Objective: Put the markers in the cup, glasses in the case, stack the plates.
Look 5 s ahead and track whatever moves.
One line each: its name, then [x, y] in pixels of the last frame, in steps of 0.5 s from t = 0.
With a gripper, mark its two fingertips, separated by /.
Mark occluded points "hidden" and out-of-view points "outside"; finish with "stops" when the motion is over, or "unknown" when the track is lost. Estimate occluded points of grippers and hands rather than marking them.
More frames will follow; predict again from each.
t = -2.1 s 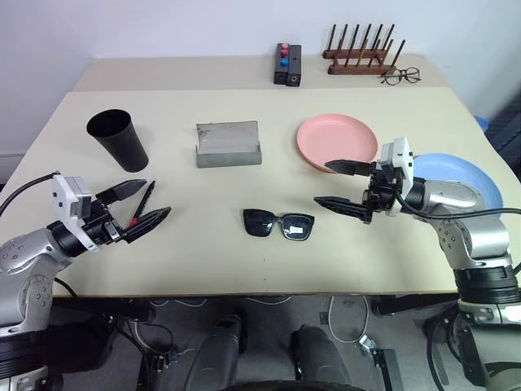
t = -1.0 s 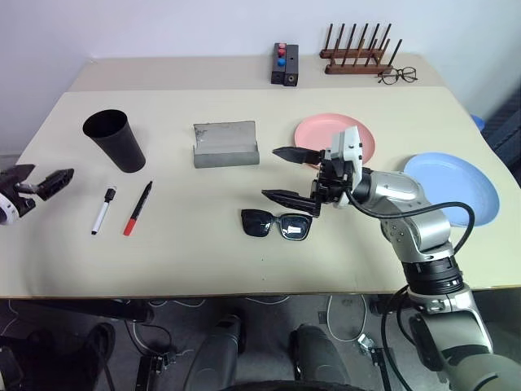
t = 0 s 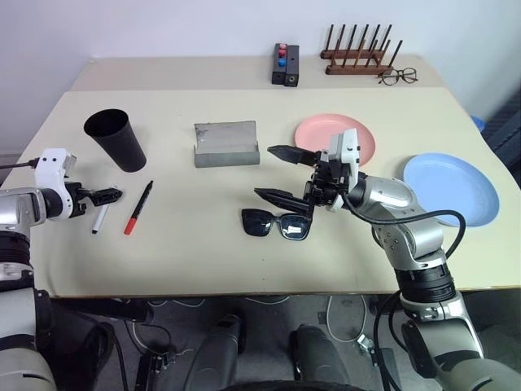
white marker: [103, 211] [102, 209] [102, 206] [106, 167] [92, 132] [77, 97] [78, 100] [88, 100] [75, 193] [68, 240] [74, 251]
black marker with red cap: [138, 209] [138, 209] [138, 209] [137, 209] [134, 210] [132, 211] [132, 211] [126, 214] [132, 211] [137, 209] [137, 209]
gray glasses case: [225, 145] [225, 145] [225, 145] [225, 145] [222, 145] [220, 145] [220, 145] [214, 146] [219, 146] [224, 145] [224, 145]
blue plate: [451, 189] [449, 188] [446, 187] [445, 187] [445, 187] [445, 187] [445, 187] [436, 182] [442, 186] [448, 188] [448, 188]
left gripper: [111, 191]/[123, 193] [117, 188]/[125, 190] [118, 183]/[122, 186] [116, 144]/[119, 147] [92, 106]/[96, 108] [68, 68]/[73, 68] [68, 70]/[74, 72] [82, 68]/[88, 70] [79, 163]/[83, 167] [74, 213]/[77, 216] [74, 229]/[87, 232]
right gripper: [267, 149]/[254, 190] [268, 150]/[255, 190] [270, 151]/[257, 191] [268, 149]/[255, 190] [268, 150]/[255, 191] [269, 150]/[256, 191] [270, 156]/[257, 196] [273, 157]/[259, 197] [269, 165]/[260, 207] [270, 179]/[265, 221] [270, 185]/[266, 227]

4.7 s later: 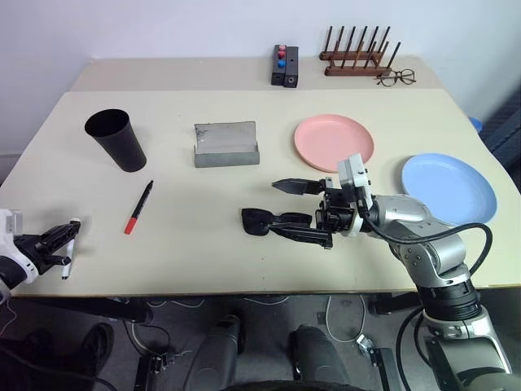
white marker: [70, 248] [76, 253] [80, 256] [80, 256] [81, 256] [110, 152] [96, 79] [87, 91] hidden hidden hidden
left gripper: [77, 222]/[80, 226] [72, 233]/[92, 236] [78, 238]/[101, 241] [94, 237]/[104, 239] [99, 234]/[101, 237] [115, 127]/[118, 132] [90, 51]/[93, 56] [77, 66]/[82, 70] [78, 73]/[107, 81] [125, 129]/[157, 135] [145, 172]/[162, 176]
right gripper: [271, 184]/[267, 226] [270, 186]/[265, 228] [268, 188]/[262, 229] [267, 188]/[260, 229] [267, 185]/[260, 226] [268, 176]/[259, 217] [277, 150]/[263, 188] [284, 136]/[267, 172] [283, 137]/[266, 174] [279, 138]/[263, 174] [278, 141]/[262, 176]

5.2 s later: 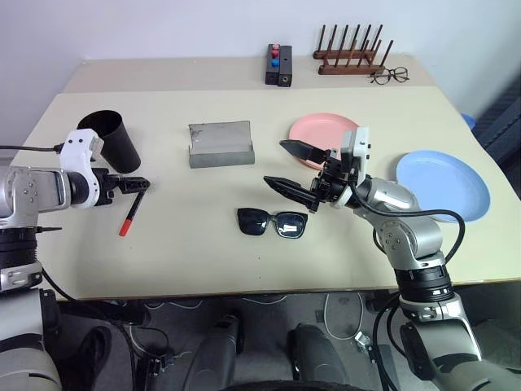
black marker with red cap: [137, 209] [137, 209] [137, 209] [148, 199] [97, 117] [56, 68] [82, 97] [90, 114] hidden hidden hidden
left gripper: [142, 181]/[151, 184] [147, 187]/[164, 189] [151, 186]/[154, 189] [160, 173]/[161, 178] [91, 84]/[96, 86] [38, 32]/[44, 33] [67, 66]/[73, 68] [65, 76]/[82, 77] [88, 66]/[125, 77] [216, 122]/[235, 147] [225, 148]/[240, 167]
right gripper: [279, 143]/[263, 178] [278, 142]/[261, 176] [279, 138]/[260, 173] [278, 139]/[260, 174] [280, 146]/[265, 181] [282, 152]/[268, 187] [281, 152]/[266, 187] [282, 152]/[267, 187] [284, 152]/[269, 187] [322, 132]/[299, 161] [334, 152]/[312, 181]

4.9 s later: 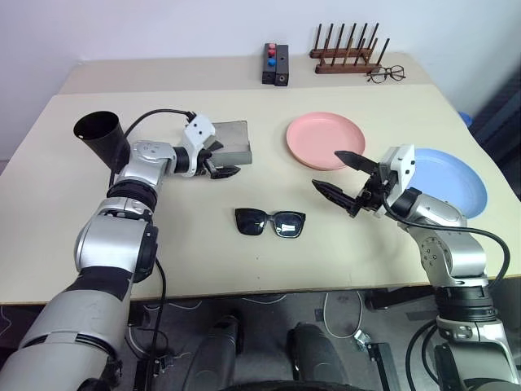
gray glasses case: [218, 145] [214, 152] [194, 171] [186, 203] [183, 221] [185, 223] [186, 224] [188, 224] [191, 222] [192, 221] [188, 224]
black sunglasses: [274, 222] [274, 222] [274, 222] [274, 222] [274, 222] [274, 222] [274, 222] [276, 222] [280, 222] [280, 211] [235, 189]
left gripper: [223, 145]/[241, 169] [232, 159]/[234, 163] [206, 177]/[209, 181] [196, 214]/[199, 219] [200, 230]/[200, 237] [232, 209]/[230, 226] [265, 188]/[259, 216] [282, 193]/[274, 224] [285, 212]/[280, 227] [285, 208]/[283, 214] [239, 180]/[237, 186]
right gripper: [334, 152]/[312, 181] [336, 152]/[313, 180] [329, 147]/[306, 177] [324, 145]/[301, 175] [321, 146]/[300, 177] [326, 160]/[309, 193] [332, 173]/[318, 209] [339, 182]/[324, 218] [343, 183]/[326, 218] [342, 180]/[324, 215] [338, 177]/[320, 212]

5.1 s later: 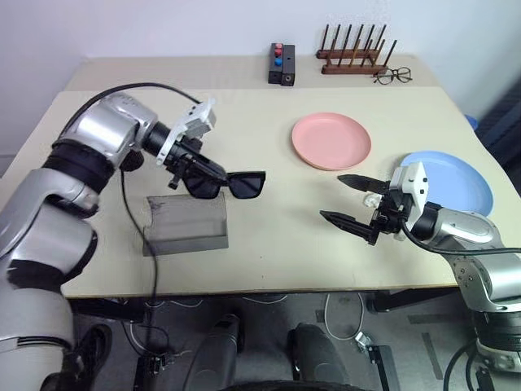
gray glasses case: [186, 225] [186, 225] [186, 226] [190, 230] [190, 231] [191, 231] [194, 231] [194, 231] [194, 232] [194, 237] [194, 241]
black sunglasses: [224, 184] [186, 206] [185, 228] [189, 238] [190, 239] [191, 239] [195, 238] [195, 238] [195, 238] [195, 238] hidden
left gripper: [227, 174]/[225, 180] [195, 201]/[194, 207] [193, 227]/[192, 232] [198, 236]/[197, 242] [198, 235]/[193, 254] [199, 217]/[193, 241] [198, 160]/[198, 177] [190, 165]/[190, 166] [202, 199]/[203, 201] [203, 210]/[204, 213] [207, 231]/[207, 234]
right gripper: [337, 177]/[319, 212] [330, 178]/[314, 213] [329, 178]/[314, 214] [329, 178]/[314, 214] [329, 177]/[314, 212] [328, 174]/[313, 210] [326, 172]/[310, 207] [320, 174]/[306, 211] [316, 178]/[304, 215] stops

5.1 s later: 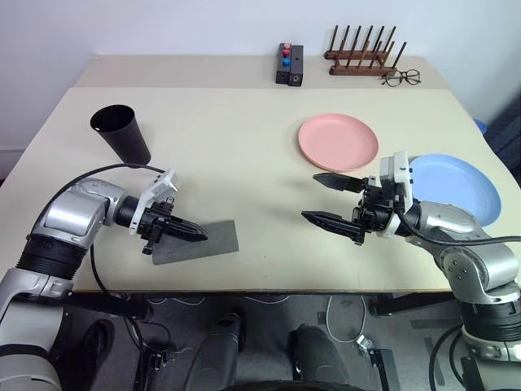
blue plate: [453, 190] [453, 190] [453, 190] [422, 165] [386, 135] [336, 112] [331, 138] stops
crumpled white tissue: hidden hidden [379, 201] [379, 201] [379, 201] [379, 201] [375, 200] [375, 200] [375, 194] [368, 162] [337, 132]
left gripper: [208, 235]/[208, 239] [208, 181]/[208, 193] [225, 144]/[226, 169] [223, 145]/[226, 170] [218, 137]/[224, 164] [204, 133]/[215, 159] [197, 143]/[210, 167] [207, 149]/[217, 175] [215, 154]/[223, 181] [212, 154]/[221, 182] [209, 153]/[221, 179]
right gripper: [313, 176]/[301, 213] [322, 165]/[305, 198] [403, 152]/[372, 172] [395, 148]/[371, 162] [368, 137]/[353, 145] [324, 126]/[314, 132] [314, 126]/[300, 143] [351, 157]/[330, 174] [378, 178]/[356, 193] [360, 160]/[354, 163] [329, 129]/[323, 130]

